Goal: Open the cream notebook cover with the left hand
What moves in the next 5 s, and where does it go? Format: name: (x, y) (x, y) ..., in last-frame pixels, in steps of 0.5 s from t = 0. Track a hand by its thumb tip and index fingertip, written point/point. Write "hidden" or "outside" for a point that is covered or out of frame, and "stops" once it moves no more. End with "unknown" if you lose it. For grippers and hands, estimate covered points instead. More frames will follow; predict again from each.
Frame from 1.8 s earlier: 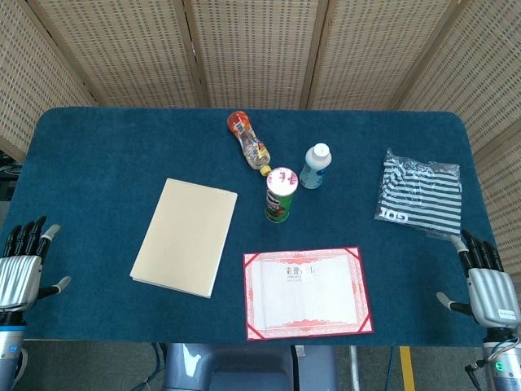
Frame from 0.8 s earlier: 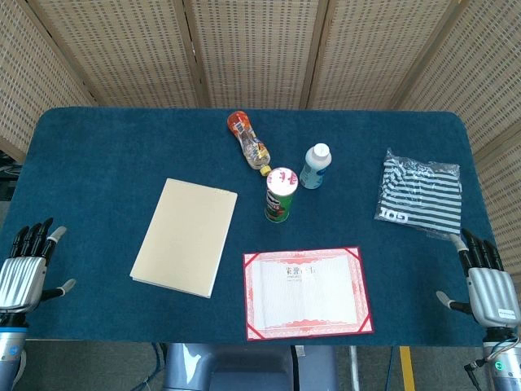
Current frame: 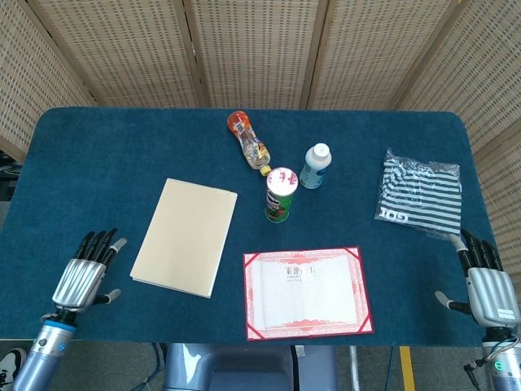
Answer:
cream notebook: (185, 237) (185, 237) (185, 237) (185, 237) (185, 237) (185, 237) (185, 236) (185, 233) (187, 228) (188, 222) (189, 217)
left robot hand: (120, 291)/(125, 239) (141, 292)/(155, 242) (153, 293)/(169, 249) (163, 293)/(180, 255) (166, 293)/(183, 256) (170, 290)/(187, 255) (174, 287)/(190, 253) (176, 283)/(192, 250) (178, 278)/(194, 246) (179, 270)/(195, 241) (178, 263)/(194, 236)

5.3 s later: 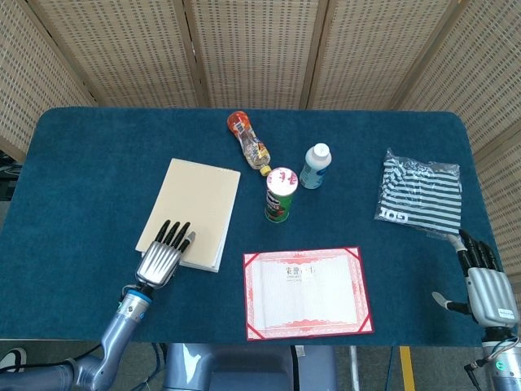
cream notebook: (190, 214) (189, 211) (188, 209) (188, 209) (186, 209) (184, 209) (182, 210) (176, 217) (170, 228) (163, 242) (157, 254)
left robot hand: (177, 259)/(194, 233) (175, 250)/(190, 224) (172, 241)/(189, 216) (170, 234)/(188, 209) (167, 224)/(183, 200) (161, 216)/(174, 199) (159, 215)/(172, 199) (153, 222)/(166, 207) (147, 236)/(161, 220) (139, 252)/(155, 237) (133, 264)/(149, 250)

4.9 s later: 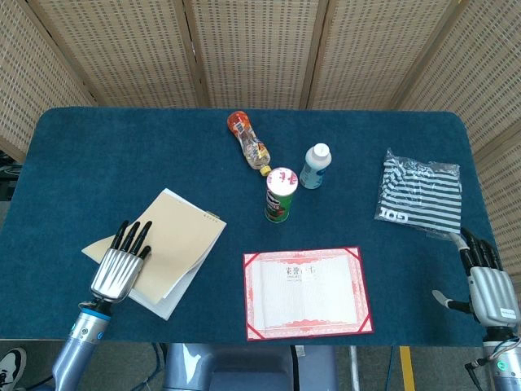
cream notebook: (158, 252) (154, 261) (152, 268) (146, 281) (134, 291) (133, 288) (138, 276) (144, 272) (153, 263) (160, 251) (162, 244)
left robot hand: (133, 261)/(150, 248) (130, 274)/(148, 261) (129, 285)/(148, 273) (121, 299)/(140, 288) (105, 308)/(124, 296) (109, 284)/(128, 272) (125, 238)/(142, 226) (142, 220)/(159, 209) (154, 199)/(170, 187) (160, 178)/(175, 166) (160, 168)/(173, 154)

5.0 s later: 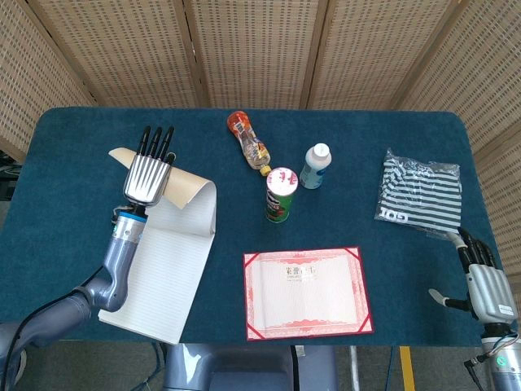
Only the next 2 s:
cream notebook: (162, 244) (162, 244) (175, 231) stops
orange drink bottle with yellow cap: (249, 143) (249, 143) (254, 140) (258, 138) (259, 138)
left robot hand: (160, 168)/(173, 154) (156, 166)/(168, 153) (154, 168)/(162, 141) (148, 180)/(154, 145) (138, 204)/(141, 156)

